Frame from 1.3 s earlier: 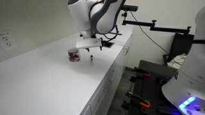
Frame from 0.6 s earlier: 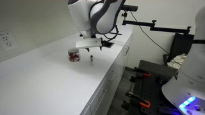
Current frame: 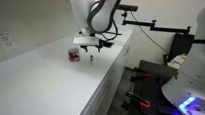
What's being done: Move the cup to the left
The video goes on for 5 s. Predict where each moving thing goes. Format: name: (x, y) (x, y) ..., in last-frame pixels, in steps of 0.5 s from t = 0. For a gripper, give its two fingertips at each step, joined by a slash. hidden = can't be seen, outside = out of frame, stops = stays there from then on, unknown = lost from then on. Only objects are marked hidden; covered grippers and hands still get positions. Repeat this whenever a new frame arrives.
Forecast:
red and white patterned mug: (74, 55) (74, 55) (74, 55) (74, 54) (74, 54) (73, 57) (71, 63) (69, 69) (69, 72) (70, 75) (71, 76)
gripper: (98, 51)/(87, 51) (90, 51)/(79, 48) (84, 52)/(74, 49) (80, 55)/(76, 54) (79, 55)/(78, 54) (80, 57)/(79, 57) (81, 61)/(80, 61) (76, 67)/(75, 67) (77, 72)/(76, 72) (78, 74)/(77, 74) (80, 75)/(76, 76)

